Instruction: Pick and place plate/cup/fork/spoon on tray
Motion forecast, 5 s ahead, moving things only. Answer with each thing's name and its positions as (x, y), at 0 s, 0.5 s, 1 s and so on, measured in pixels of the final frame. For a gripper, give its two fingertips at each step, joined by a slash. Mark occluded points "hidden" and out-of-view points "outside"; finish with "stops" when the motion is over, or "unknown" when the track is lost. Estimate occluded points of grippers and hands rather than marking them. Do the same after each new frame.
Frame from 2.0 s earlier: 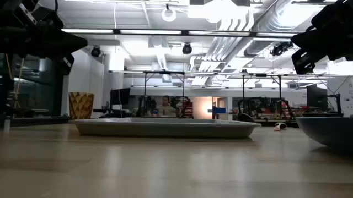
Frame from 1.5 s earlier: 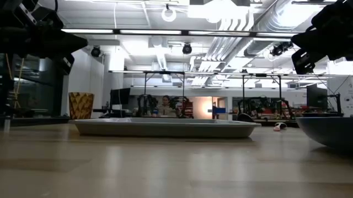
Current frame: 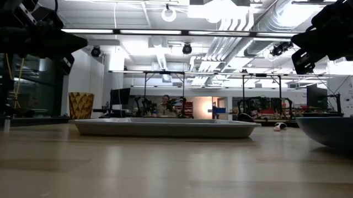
dark blue plate: (346, 133) (346, 133) (346, 133) (346, 133) (346, 133) (346, 133) (346, 133) (346, 133) (345, 133) (335, 106) (279, 17)
robot's right gripper: (293, 42)/(293, 42) (293, 42)/(293, 42) (293, 42)/(293, 42) (293, 42)/(293, 42) outside outside outside outside outside outside (256, 41)/(256, 41)

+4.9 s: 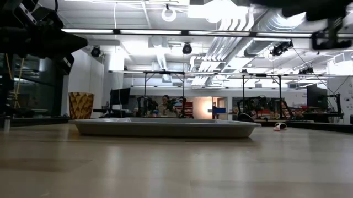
dark blue plate: (306, 2) (172, 75) (172, 92) (172, 110) (169, 118) stops
robot's left gripper: (87, 45)/(87, 45) (87, 45)/(87, 45) (87, 45)/(87, 45) (87, 45)/(87, 45) (87, 45)/(87, 45) (87, 45)/(87, 45) (87, 44)/(87, 44) (94, 24)/(94, 23) (95, 46)/(104, 40) (87, 79)/(98, 79) (83, 90)/(94, 92)
robot's right gripper: (291, 20)/(291, 20) (216, 83)/(216, 83) (209, 108)/(209, 108) (210, 111)/(212, 111) (195, 103)/(205, 108) (203, 88)/(211, 93) (223, 19)/(224, 36) outside/(229, 15) (227, 1)/(227, 17) (229, 9)/(229, 26) (228, 16)/(229, 32)

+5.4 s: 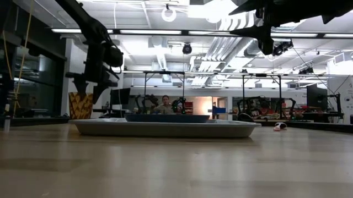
amber faceted cup: (81, 106) (79, 105) (110, 75) (126, 88) (140, 99) (142, 100) (141, 101) (140, 105) stops
robot's left gripper: (83, 99)/(93, 102) (89, 99)/(90, 100) (118, 67)/(119, 67) (145, 86)/(145, 86) (146, 94)/(146, 94) (151, 94)/(151, 94) (148, 95)/(148, 95) (147, 101)/(147, 101) (145, 100)/(149, 101) (144, 78)/(152, 78) (159, 11)/outside
robot's right gripper: (228, 16)/(229, 33) (228, 16)/(229, 33) (228, 18)/(229, 34) (228, 17)/(229, 33) (228, 17)/(229, 33) (228, 17)/(229, 33) (228, 17)/(229, 33) (228, 18)/(229, 33) (227, 17)/(229, 33) (227, 15)/(229, 31) (231, 30)/(238, 40)

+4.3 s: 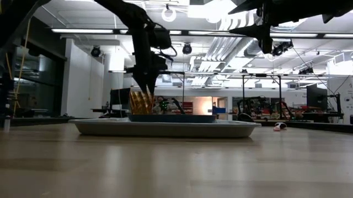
metal spoon with orange handle: (280, 127) (280, 127) (280, 127) (280, 127) (281, 127) (271, 105) (244, 49) (227, 3) hidden hidden hidden
robot's left gripper: (145, 91)/(151, 92) (158, 38)/(166, 31) (149, 5)/outside (147, 4)/outside (147, 3)/outside (147, 3)/outside (147, 4)/outside outside outside outside outside
robot's right gripper: (227, 16)/(229, 32) (225, 9)/(227, 24) (264, 75)/(277, 76) (280, 113)/(294, 116) (275, 123)/(289, 126) (281, 126)/(282, 126) (236, 60)/(236, 60) outside outside outside outside

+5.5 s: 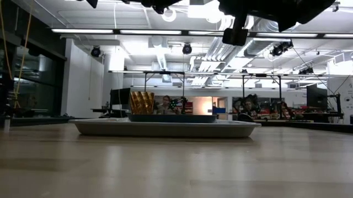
metal spoon with orange handle: hidden hidden hidden (160, 23) (168, 32) (180, 31) (192, 36) (232, 46) (210, 12) (196, 4) (195, 8)
robot's left gripper: outside outside outside (145, 17)/(145, 17) (167, 21)/(167, 21) (170, 18)/(170, 18) (170, 20)/(170, 18) (159, 6)/outside (189, 12)/outside (201, 19)/outside (200, 17)/(201, 16)
robot's right gripper: outside outside outside/(207, 5) (206, 5)/(207, 24) (183, 19)/(186, 33) (177, 31)/(181, 41) (186, 40)/(186, 40) (227, 52)/(227, 52) (204, 13)/(204, 13) (193, 3)/(193, 3) (193, 5)/(193, 5)

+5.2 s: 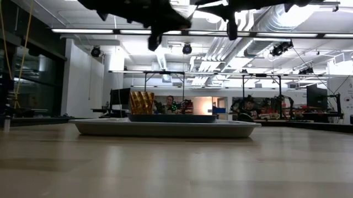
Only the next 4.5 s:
metal spoon with orange handle: (194, 10) (166, 33) (156, 44) (159, 52) (163, 53) (164, 51) (164, 51) (183, 52) (192, 61) (186, 73)
robot's left gripper: (191, 26)/(191, 26) (131, 50)/(131, 50) (134, 59)/(134, 58) (135, 61)/(135, 61) (140, 65)/(140, 65) (140, 64)/(140, 64) (140, 64)/(140, 64) (142, 65)/(144, 58) (148, 16)/(149, 7) outside
robot's right gripper: (195, 6)/(195, 10) (208, 11)/(212, 27) (191, 33)/(197, 45) (186, 36)/(191, 49) (193, 45)/(196, 52) (191, 42)/(194, 50) (191, 44)/(193, 48) (203, 49)/(203, 49) (240, 55)/(240, 55) (218, 84)/(218, 84)

